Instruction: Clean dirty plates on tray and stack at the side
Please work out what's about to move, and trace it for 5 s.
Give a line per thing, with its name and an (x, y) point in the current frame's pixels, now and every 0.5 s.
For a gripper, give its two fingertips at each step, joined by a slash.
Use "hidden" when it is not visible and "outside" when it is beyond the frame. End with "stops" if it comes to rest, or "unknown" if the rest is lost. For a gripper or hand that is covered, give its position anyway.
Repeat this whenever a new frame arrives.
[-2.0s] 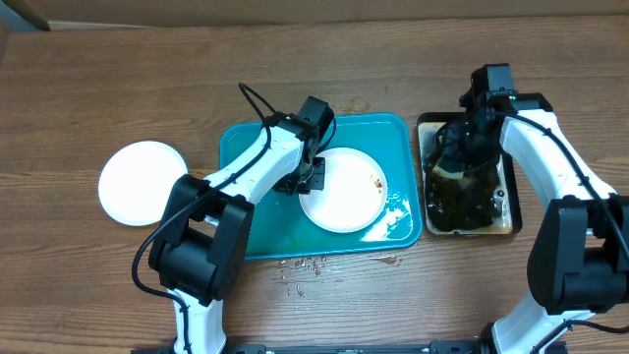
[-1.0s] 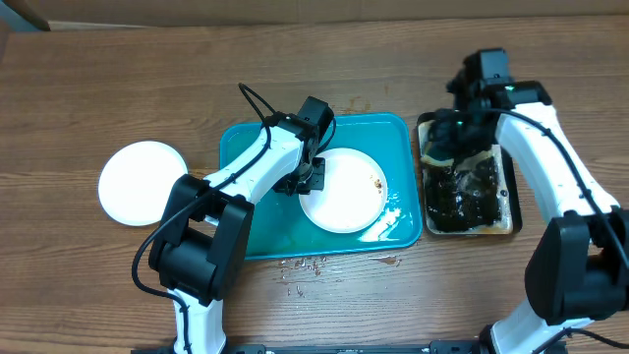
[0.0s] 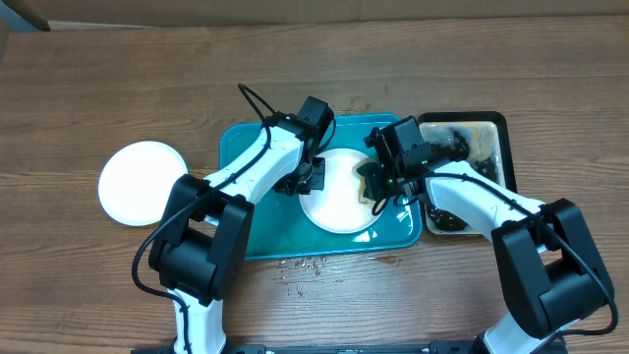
white plate with brown stain: (343, 191) (345, 193) (346, 193) (350, 197) (351, 195) (338, 188) (305, 161) (296, 141) (294, 123) (293, 123) (291, 131)
green and yellow sponge: (369, 182) (365, 204) (368, 176) (375, 199) (377, 167) (453, 163) (469, 172) (467, 178) (466, 182) (463, 188) (461, 186)
robot's left gripper: (300, 190)/(300, 190) (303, 191)/(303, 191) (303, 191)/(304, 191) (308, 193)/(308, 193) (307, 193)/(307, 193) (296, 191)/(297, 191) (259, 151)/(259, 151) (253, 134)/(253, 134) (268, 129)/(268, 129) (267, 129)/(267, 129) (262, 140)/(262, 140)
robot's right gripper: (373, 183)/(373, 183) (365, 206)/(365, 206) (371, 178)/(372, 178) (377, 202)/(378, 202) (367, 169)/(368, 169) (468, 156)/(468, 156) (472, 169)/(472, 169) (468, 181)/(469, 181) (468, 181)/(469, 181) (465, 185)/(466, 185) (466, 166)/(467, 166)

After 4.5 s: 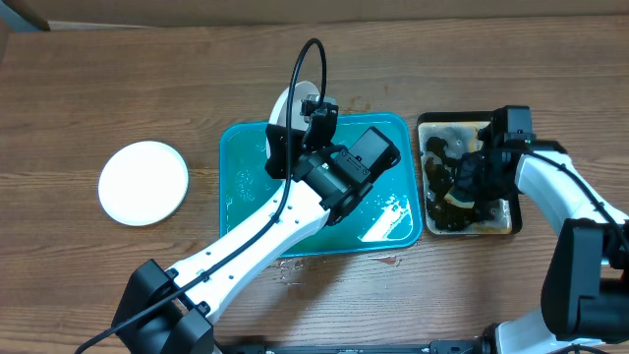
white plate with brown stain: (293, 123) (291, 131) (286, 137) (275, 140) (232, 160) (174, 154) (147, 160) (145, 164) (143, 175) (142, 183) (142, 183)
robot's left gripper: (267, 129)/(267, 129) (262, 140)/(262, 140) (261, 141)/(262, 141) (248, 141)/(248, 141) (201, 159)/(202, 159) (130, 173)/(130, 173) (105, 189)/(105, 189) (107, 189)/(108, 188) (93, 207)/(125, 173) (163, 201)/(207, 178) (181, 220)/(228, 203)
robot's right gripper: (465, 185)/(466, 185) (466, 166)/(467, 166) (461, 185)/(461, 185) (464, 167)/(464, 167) (459, 181)/(459, 181) (459, 181)/(459, 181) (459, 181)/(459, 181) (459, 179)/(460, 179) (452, 171)/(474, 174) (449, 158)/(495, 164) (456, 163)/(506, 168)

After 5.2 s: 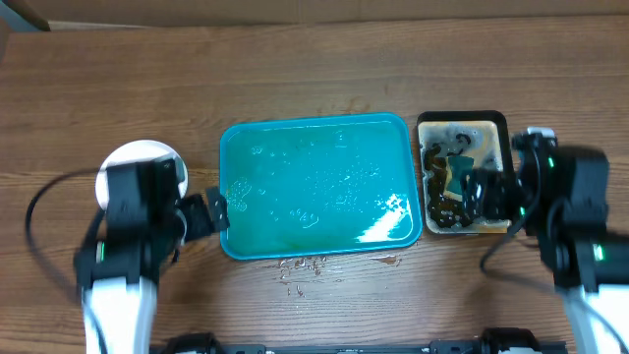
robot's left gripper: (175, 219)/(224, 203) (161, 229)/(215, 217) (161, 231)/(215, 219) (161, 231)/(215, 220) (161, 232)/(215, 220) (161, 232)/(215, 220) (161, 232)/(215, 220) (161, 232)/(215, 220) (167, 227)/(222, 222) (174, 201)/(229, 204) (184, 206)/(236, 209)
robot's right gripper: (462, 177)/(515, 180) (471, 190)/(526, 192) (470, 190)/(526, 192) (476, 190)/(534, 187) (476, 194)/(537, 182) (457, 201)/(509, 196) stops

